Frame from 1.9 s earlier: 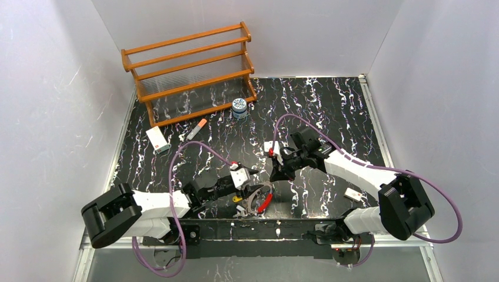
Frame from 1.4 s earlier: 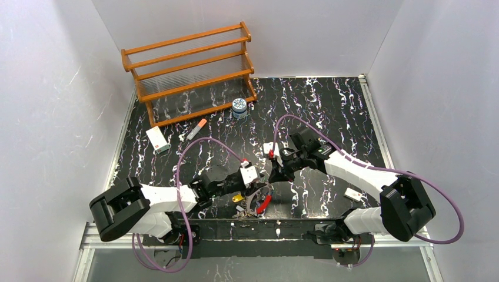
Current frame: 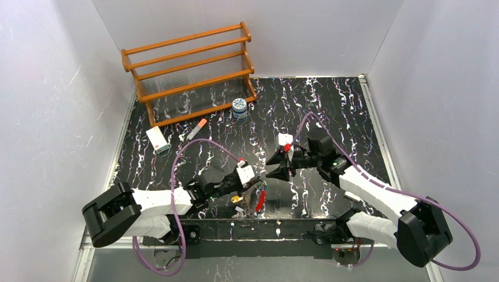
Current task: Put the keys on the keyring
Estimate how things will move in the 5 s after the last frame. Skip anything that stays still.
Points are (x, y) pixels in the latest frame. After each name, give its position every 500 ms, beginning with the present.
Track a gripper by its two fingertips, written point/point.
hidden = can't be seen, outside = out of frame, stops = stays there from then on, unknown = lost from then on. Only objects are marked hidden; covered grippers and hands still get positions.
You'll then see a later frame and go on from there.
robot's left gripper: (261, 179)/(261, 179) (259, 177)/(259, 177) (259, 176)/(259, 176) (259, 177)/(259, 177) (259, 177)/(259, 177) (259, 177)/(259, 177) (259, 177)/(259, 177) (259, 177)/(259, 177) (259, 177)/(259, 177) (258, 176)/(258, 176) (253, 169)/(258, 177)
robot's right gripper: (265, 176)/(266, 164) (265, 176)/(264, 165) (264, 177)/(263, 170) (263, 174)/(262, 171) (263, 176)/(262, 174) (263, 175)/(263, 175) (260, 180)/(260, 180) (261, 179)/(260, 169) (259, 177)/(258, 174) stops

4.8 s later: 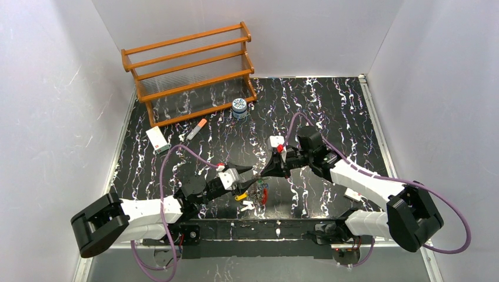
robot's left gripper: (254, 169)/(258, 177) (258, 167)/(262, 176) (265, 174)/(267, 181) (265, 177)/(267, 180) (265, 179)/(265, 179) (260, 177)/(260, 177) (253, 173)/(253, 173) stops
robot's right gripper: (260, 175)/(260, 175) (266, 175)/(266, 175) (266, 180)/(266, 180) (266, 180)/(266, 180) (266, 180)/(266, 180) (262, 177)/(263, 166) (264, 172)/(265, 159) (263, 172)/(262, 164) (259, 178)/(258, 173) stops

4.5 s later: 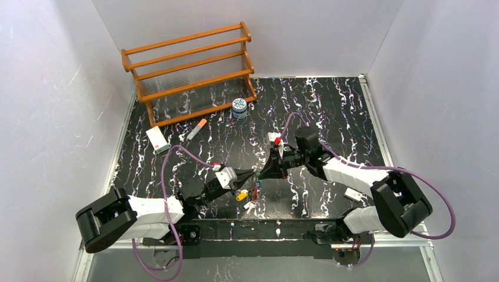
robot's left gripper: (254, 171)/(254, 171) (254, 171)/(254, 171) (254, 171)/(254, 171) (254, 171)/(254, 171) (250, 166)/(253, 171) (256, 169)/(259, 178) (263, 177)/(264, 181) (263, 178)/(263, 178) (257, 175)/(257, 175) (251, 171)/(251, 171) (251, 169)/(251, 169)
robot's right gripper: (258, 177)/(258, 176) (256, 180)/(256, 173) (256, 174)/(256, 167) (255, 172)/(255, 172) (259, 175)/(259, 175) (263, 175)/(263, 175) (264, 177)/(264, 177) (264, 179)/(264, 179) (263, 177)/(263, 168) (264, 178)/(264, 168) (260, 177)/(259, 170)

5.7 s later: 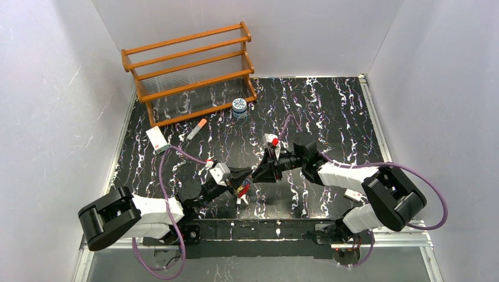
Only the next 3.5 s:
keyring with red grip and tagged keys: (245, 187) (250, 182) (258, 167) (260, 162) (258, 168) stops
robot's left gripper: (252, 169)/(252, 169) (250, 168)/(250, 168) (259, 144)/(259, 144) (254, 150)/(254, 150) (230, 148)/(248, 162) (199, 135)/(219, 140) (177, 146)/(197, 145) (174, 145)/(195, 144)
robot's right gripper: (252, 181)/(251, 177) (254, 177)/(255, 161) (257, 174)/(261, 152) (261, 169)/(268, 150) (277, 157)/(288, 144) (298, 148)/(316, 141) (310, 143)/(330, 140) (318, 142)/(339, 142)

